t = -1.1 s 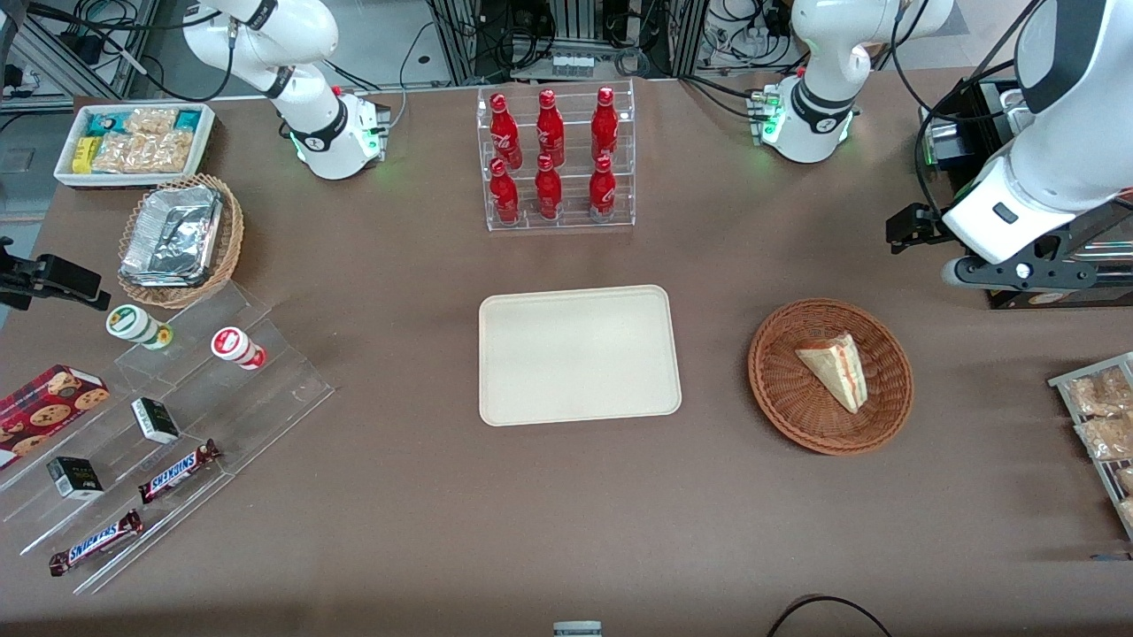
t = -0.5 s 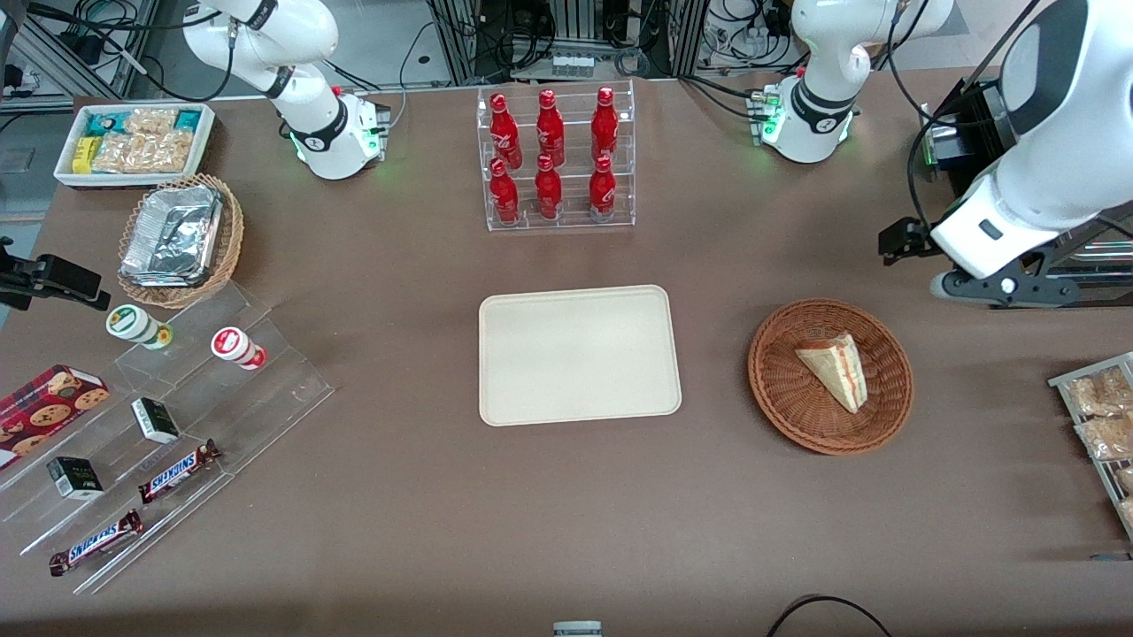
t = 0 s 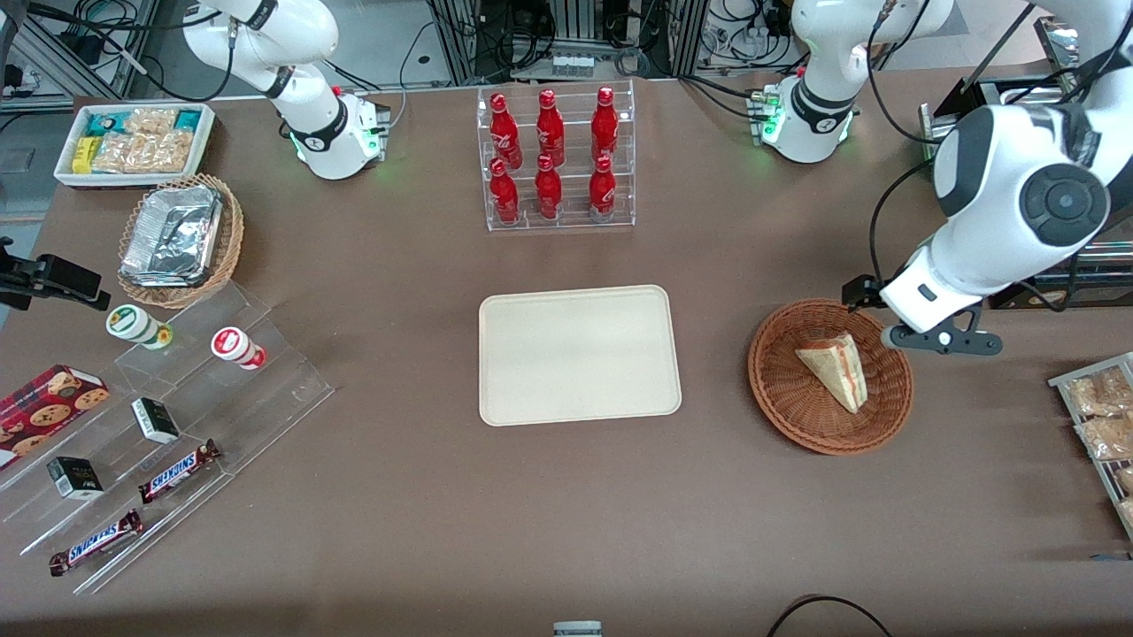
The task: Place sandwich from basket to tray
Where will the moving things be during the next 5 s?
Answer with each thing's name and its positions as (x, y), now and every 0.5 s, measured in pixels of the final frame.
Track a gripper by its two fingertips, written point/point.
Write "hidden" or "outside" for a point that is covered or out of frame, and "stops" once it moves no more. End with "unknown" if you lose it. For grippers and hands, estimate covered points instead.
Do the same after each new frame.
triangular sandwich: (836, 370) (836, 370) (836, 370) (836, 370) (836, 370) (836, 370) (831, 366) (821, 356) (799, 348) (731, 346) (647, 344)
gripper: (854, 308)/(915, 313) (834, 333)/(890, 337) (837, 349)/(887, 338) (832, 364)/(868, 335) (825, 367)/(861, 338) (820, 366)/(855, 338) (828, 359)/(841, 349) (832, 341)/(838, 337) (802, 327)/(809, 323) (723, 320)/(731, 317) (631, 320)/(639, 317)

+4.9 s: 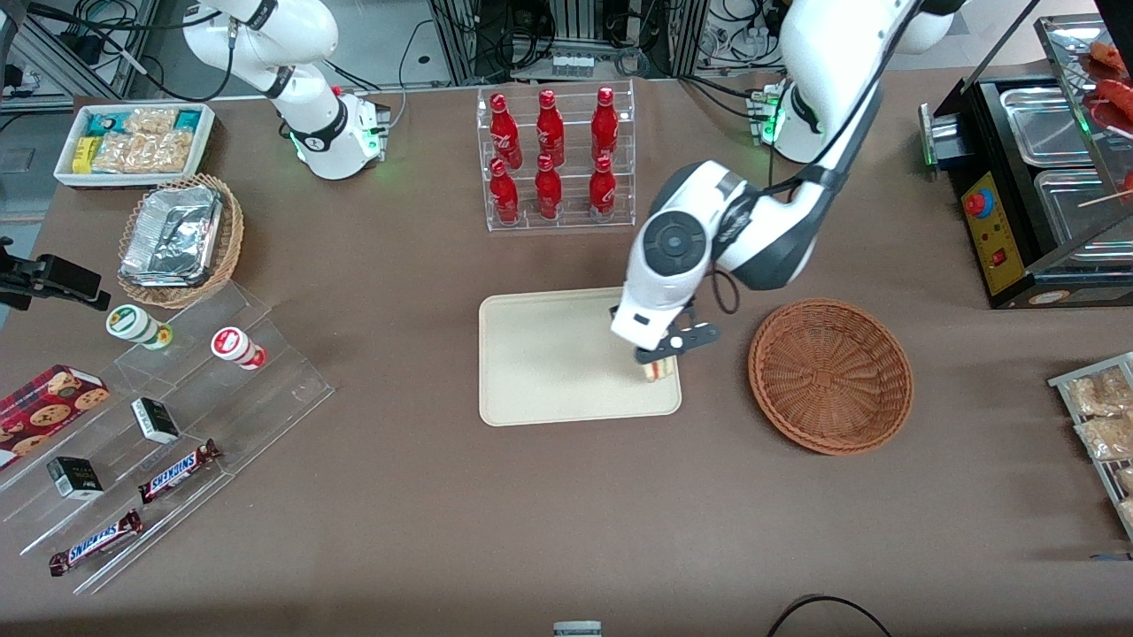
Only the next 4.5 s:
triangular sandwich: (655, 343) (598, 346) (574, 348) stops
gripper: (643, 319)/(650, 316) (573, 325)/(581, 323) (563, 328)/(570, 326) (571, 331)/(578, 329) (569, 334)/(582, 330) (546, 333)/(592, 319) (568, 306)/(622, 293) (649, 331)/(707, 321) (741, 309)/(804, 307) (844, 266)/(912, 273)

